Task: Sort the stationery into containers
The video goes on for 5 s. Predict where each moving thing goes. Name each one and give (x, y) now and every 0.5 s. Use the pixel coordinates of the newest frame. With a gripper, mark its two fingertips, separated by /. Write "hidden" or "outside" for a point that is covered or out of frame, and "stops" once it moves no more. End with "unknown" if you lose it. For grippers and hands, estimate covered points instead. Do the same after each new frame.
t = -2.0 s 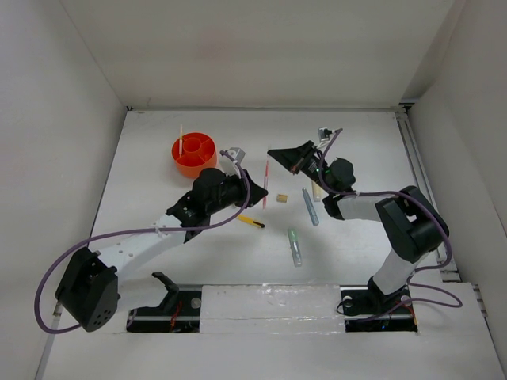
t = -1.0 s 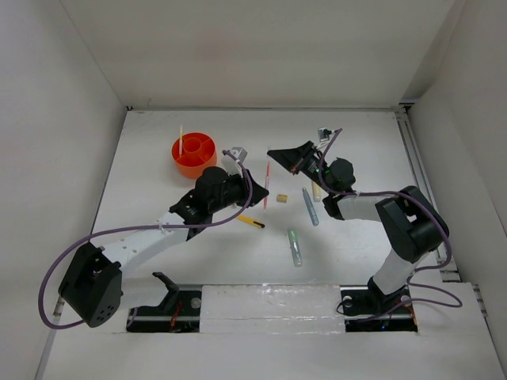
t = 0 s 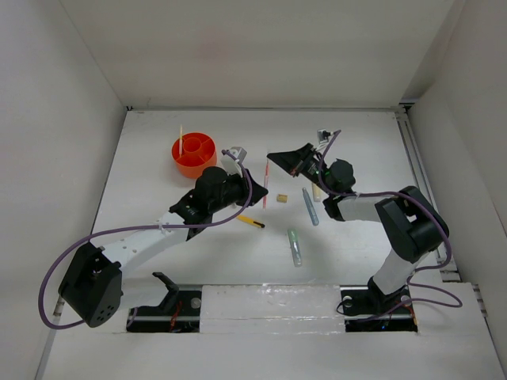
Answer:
pink pen: (266, 180) (266, 180) (265, 180) (262, 179) (259, 179) (254, 180) (251, 169) hidden hidden (176, 129) (180, 136)
robot's left gripper: (265, 190)/(266, 190) (265, 189)/(266, 190) (264, 187)/(265, 187) (261, 183)/(262, 183) (257, 183)/(258, 183) (253, 184)/(254, 184) (251, 174)/(252, 174) (228, 145)/(230, 145) (154, 120)/(155, 120) (178, 136)/(179, 136) (179, 138)/(181, 138)
robot's right gripper: (269, 154)/(269, 154) (268, 156)/(268, 156) (265, 159)/(265, 159) (261, 158)/(261, 158) (260, 160)/(260, 160) (255, 162)/(255, 162) (250, 172)/(253, 171) (258, 182)/(263, 182) (262, 180)/(267, 166) (252, 186)/(260, 166) (253, 186)/(261, 167)

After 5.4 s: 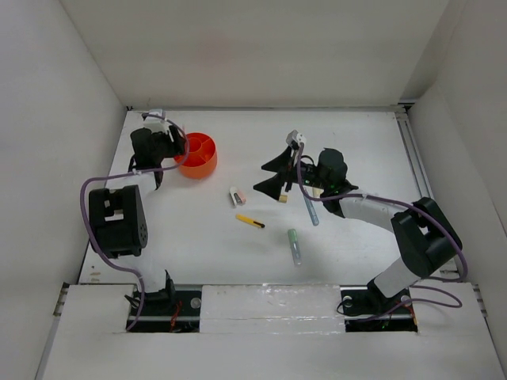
small pink and white stapler: (238, 197) (238, 197) (238, 197) (238, 197) (238, 197) (238, 197) hidden (229, 163) (218, 166) (208, 155) (201, 137)
robot's left gripper: (169, 140)/(183, 139) (129, 102)/(158, 92) (115, 90)/(144, 72) (167, 122)/(189, 104) (164, 153)/(185, 133) (152, 158)/(175, 138) (158, 159)/(181, 140) (200, 171)/(217, 158) (204, 166)/(219, 156) (207, 160)/(209, 158) (192, 131)/(196, 127)
robot's right gripper: (253, 186)/(261, 167) (252, 178)/(268, 161) (257, 182)/(275, 164) (265, 190)/(286, 173) (242, 192)/(262, 177) (231, 204)/(249, 190) (236, 201)/(242, 196) (230, 173)/(236, 168) (214, 173)/(219, 167) (210, 176)/(215, 170) (209, 179)/(223, 160)

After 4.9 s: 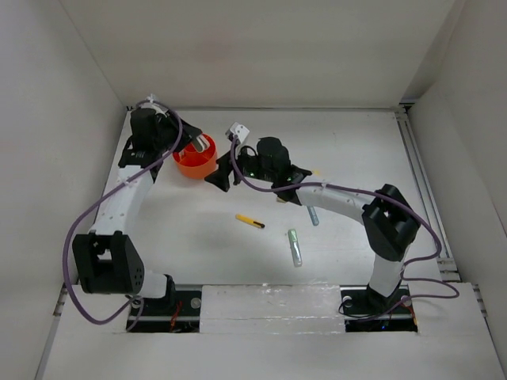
small pink and white stapler: (200, 142) (207, 107) (204, 114) (201, 128) (201, 134) (200, 134) (200, 135) (200, 139) stops
robot's left gripper: (196, 135)/(200, 131) (187, 93)/(191, 88) (189, 121)/(192, 116) (188, 127)/(191, 121) (188, 134)/(191, 129) (187, 134)/(190, 129) (185, 133)/(189, 127) (183, 137)/(191, 125) (181, 124)/(193, 107) (171, 119)/(195, 100) (159, 146)/(186, 125)
robot's right gripper: (205, 177)/(217, 161) (236, 167)/(254, 152) (246, 170)/(265, 155) (246, 175)/(264, 160) (246, 176)/(264, 161) (246, 178)/(264, 163) (245, 179)/(263, 163) (245, 179)/(263, 164) (247, 178)/(265, 162) (263, 178)/(285, 165) (279, 196)/(305, 190)

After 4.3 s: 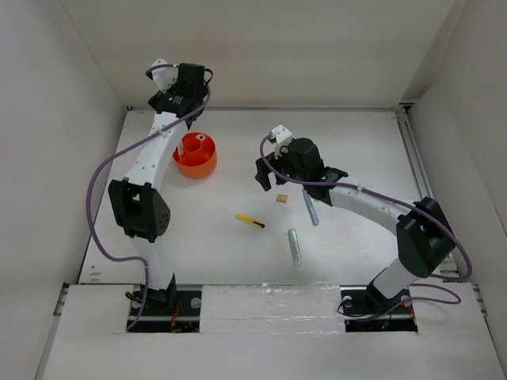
small tan eraser: (282, 198) (282, 198) (282, 198) (282, 198) hidden (282, 198) hidden hidden (274, 193) (254, 177) (243, 165)
robot's left gripper: (173, 113)/(194, 92) (169, 135)/(196, 116) (152, 182)/(180, 165) (168, 177)/(197, 165) (173, 175)/(202, 164) (175, 173)/(204, 163) (176, 173)/(205, 163) (178, 173)/(207, 164) (185, 173)/(213, 164) (220, 171)/(242, 161) (230, 165)/(244, 158)
robot's right gripper: (256, 177)/(277, 162) (277, 191)/(303, 184) (277, 197)/(303, 192) (279, 200)/(297, 185) (273, 208)/(282, 192) (274, 206)/(280, 193) (275, 205)/(283, 192) (281, 204)/(285, 197) (281, 202)/(284, 198) (248, 177)/(251, 172) (241, 169)/(244, 163)

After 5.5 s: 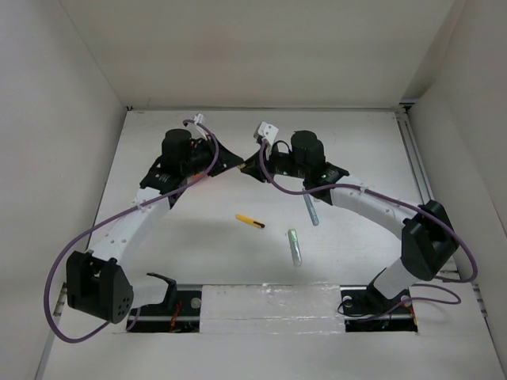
small tan eraser: (242, 165) (243, 166) (227, 147) (211, 137) (205, 145) (207, 151) (204, 152) (204, 152) (204, 152) hidden hidden
yellow highlighter: (316, 185) (316, 185) (316, 185) (316, 185) (316, 185) (316, 185) (316, 185) (316, 185) (312, 183) (293, 160) (275, 150)
robot's left gripper: (240, 161)/(241, 160) (240, 160)/(242, 159) (221, 124)/(224, 123) (209, 134)/(211, 134) (204, 140)/(206, 140) (201, 141)/(216, 140) (201, 120)/(230, 114) (207, 130)/(235, 120) (206, 127)/(234, 116) (236, 136)/(260, 129) (249, 134)/(269, 129)
robot's right gripper: (241, 169)/(243, 163) (237, 174)/(244, 159) (255, 164)/(267, 145) (257, 165)/(270, 145) (257, 166)/(268, 146) (256, 168)/(268, 146) (275, 165)/(296, 150) (310, 187)/(332, 180) (316, 188)/(319, 188) (304, 171)/(310, 169) (273, 155)/(278, 152)

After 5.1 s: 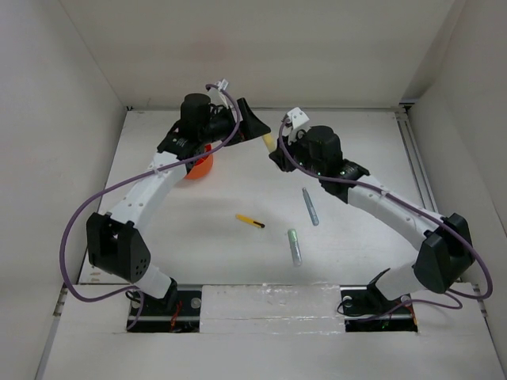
yellow highlighter: (273, 149) (246, 152) (219, 156) (196, 159) hidden hidden hidden hidden hidden hidden hidden
robot's left gripper: (250, 134)/(269, 129) (262, 132)/(264, 132) (222, 131)/(226, 130) (179, 147)/(182, 144) (174, 142)/(177, 140) (175, 144)/(178, 142) (176, 152)/(178, 149) (172, 156)/(182, 144) (172, 149)/(193, 126) (174, 146)/(198, 124) (187, 157)/(211, 139)
robot's right gripper: (270, 154)/(276, 150) (263, 148)/(268, 144) (266, 151)/(287, 137) (271, 167)/(290, 153) (267, 170)/(286, 156) (267, 170)/(285, 155) (266, 170)/(284, 155) (265, 171)/(284, 156) (278, 184)/(300, 170) (285, 227)/(307, 214) (284, 253)/(305, 243)

